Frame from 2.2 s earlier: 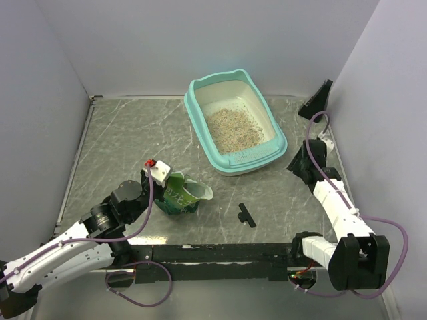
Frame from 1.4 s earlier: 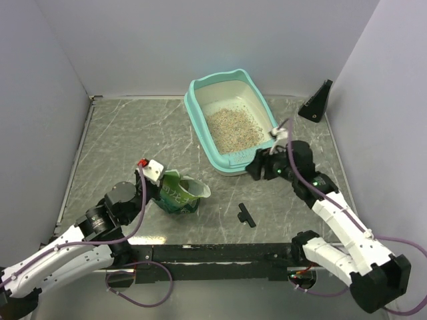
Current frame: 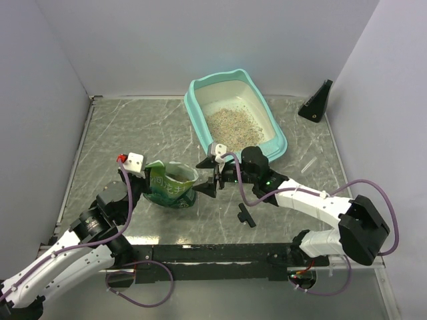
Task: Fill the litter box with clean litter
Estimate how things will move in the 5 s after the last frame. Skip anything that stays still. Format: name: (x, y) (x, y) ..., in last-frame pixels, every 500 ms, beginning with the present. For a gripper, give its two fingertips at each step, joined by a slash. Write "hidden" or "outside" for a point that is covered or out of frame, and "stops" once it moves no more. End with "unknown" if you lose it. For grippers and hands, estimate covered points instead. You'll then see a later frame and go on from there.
green litter bag: (171, 185) (170, 185) (182, 187) (196, 189) (203, 189) (204, 190) (204, 189) (202, 190) (203, 197) (204, 206) (204, 210)
robot's left gripper: (149, 165)/(149, 165) (149, 165)/(149, 165) (152, 166)/(152, 166) (170, 169)/(179, 177) (175, 173)/(188, 187) (177, 166)/(188, 177) (190, 176)/(194, 181) (190, 179)/(190, 179) (187, 192)/(187, 192) (185, 212)/(185, 212) (181, 217)/(181, 217)
robot's right gripper: (192, 188)/(195, 167) (187, 185)/(189, 171) (195, 172)/(195, 172) (225, 174)/(225, 174) (235, 184)/(235, 184) (235, 187)/(235, 187) (235, 187)/(235, 187) (234, 187)/(234, 187) (235, 198)/(235, 198) (235, 216)/(235, 216) (236, 197)/(243, 195)

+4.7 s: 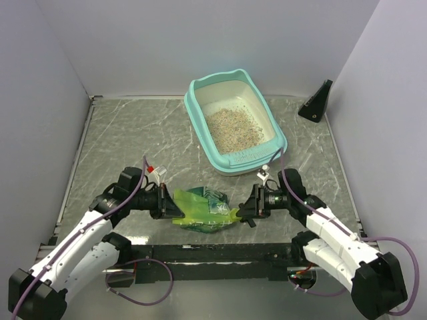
green litter bag: (204, 209) (204, 210) (203, 209) (203, 209) (203, 209) (200, 208) (206, 208) (212, 211) (215, 210) stops
robot's left gripper: (183, 215)/(183, 215) (181, 216)/(181, 216) (181, 214)/(181, 214) (180, 213)/(180, 213) (180, 213)/(180, 213) (179, 212)/(179, 212) (163, 182)/(169, 184) (181, 185)/(185, 193) (195, 186)/(201, 196) (205, 195)/(210, 209) (209, 206)/(212, 221)
robot's right gripper: (236, 214)/(239, 215) (225, 209)/(231, 200) (216, 234)/(219, 217) (207, 233)/(209, 214) (207, 233)/(209, 215) (209, 218)/(209, 218) (217, 214)/(217, 214) (225, 218)/(225, 218) (225, 211)/(225, 211) stops

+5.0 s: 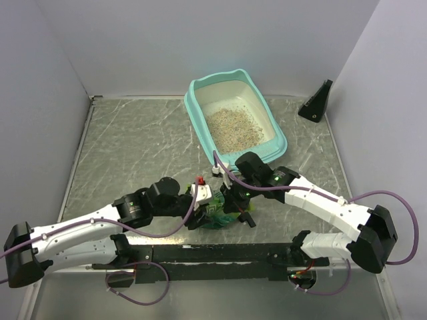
green litter bag: (216, 209) (211, 207) (195, 202) (189, 199) (187, 201) (186, 202) (185, 203) (188, 205) (194, 202) (191, 196) (188, 193)
robot's left gripper: (209, 206)/(212, 220) (209, 202)/(209, 202) (186, 195)/(186, 195) (183, 192)/(183, 192) (183, 194)/(183, 194) (182, 196)/(182, 196) (182, 197)/(182, 197) (184, 197)/(184, 197) (192, 194)/(192, 194) (182, 189)/(182, 189) (177, 184)/(181, 189)
robot's right gripper: (224, 211)/(224, 211) (226, 209)/(226, 209) (223, 201)/(227, 192) (220, 198)/(226, 180) (211, 188)/(211, 167) (206, 187)/(202, 166) (206, 193)/(201, 174) (212, 190)/(212, 190) (223, 202)/(223, 202) (221, 201)/(230, 179) (227, 205)/(241, 186)

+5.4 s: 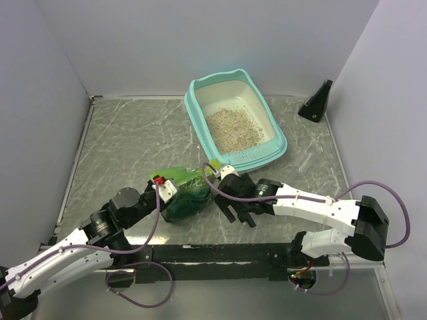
black bag clip: (246, 215) (246, 215) (246, 215) (246, 215) (247, 215) (247, 213) (237, 209) (221, 213) (209, 210) (201, 205) (197, 203)
robot's left gripper: (173, 179)/(179, 187) (167, 173)/(176, 181) (162, 168)/(172, 177) (162, 168)/(172, 177) (162, 168)/(172, 177) (163, 168)/(173, 177) (172, 169)/(182, 182) (194, 184)/(199, 196) (197, 191)/(198, 202) (196, 193)/(196, 201) (196, 200)/(196, 202)
robot's right gripper: (230, 212)/(249, 197) (232, 212)/(252, 200) (237, 223)/(252, 212) (240, 218)/(247, 213) (243, 217)/(245, 215) (248, 213)/(248, 213) (240, 207)/(240, 207) (227, 214)/(227, 214) (213, 207)/(213, 207) (206, 204)/(206, 204) (204, 201)/(204, 201)

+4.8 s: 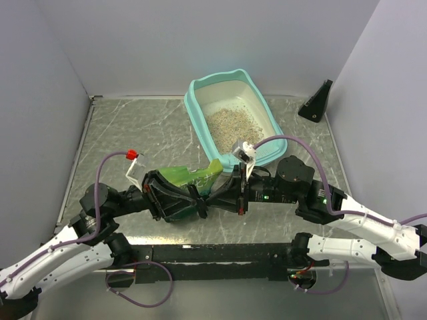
black bag clip: (198, 202) (196, 205) (196, 205) (196, 205) (196, 204) (197, 203) (207, 198) (221, 182) (220, 173) (212, 171) (208, 175)
robot's left gripper: (197, 198)/(197, 201) (195, 202)/(195, 203) (194, 203)/(194, 204) (194, 202)/(194, 203) (195, 201)/(195, 202) (195, 199)/(195, 202) (187, 188)/(191, 204) (177, 179)/(190, 190) (177, 183)/(187, 194) (183, 189)/(183, 189) (181, 190)/(181, 190)
robot's right gripper: (205, 200)/(205, 200) (202, 207)/(204, 198) (218, 205)/(222, 191) (205, 211)/(208, 196) (204, 211)/(206, 196) (203, 204)/(203, 203) (211, 200)/(211, 200) (232, 182)/(232, 182) (228, 174)/(229, 173) (219, 171)/(219, 170) (215, 173)/(215, 172)

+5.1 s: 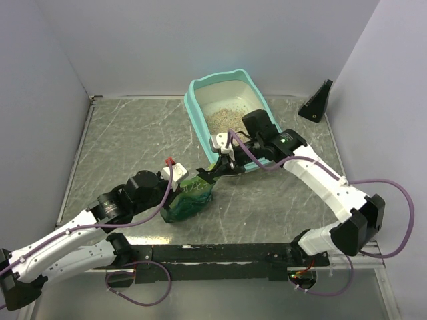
black bag clip: (207, 175) (203, 175) (199, 174) hidden hidden hidden hidden (196, 184) stops
robot's left gripper: (181, 190)/(181, 190) (181, 190)/(181, 190) (180, 190)/(180, 190) (180, 190)/(180, 190) (179, 191)/(179, 191) (179, 191)/(179, 191) (177, 192)/(177, 192) (177, 191)/(177, 191) (177, 191)/(177, 191) (173, 184)/(183, 193) (161, 160)/(184, 175)
robot's right gripper: (213, 174)/(212, 172) (208, 172)/(207, 170) (205, 175)/(205, 173) (206, 179)/(205, 177) (209, 179)/(208, 177) (209, 179)/(209, 177) (205, 187)/(204, 184) (209, 199)/(201, 174) (210, 169)/(218, 145) (220, 161)/(239, 149) (238, 152)/(261, 147)

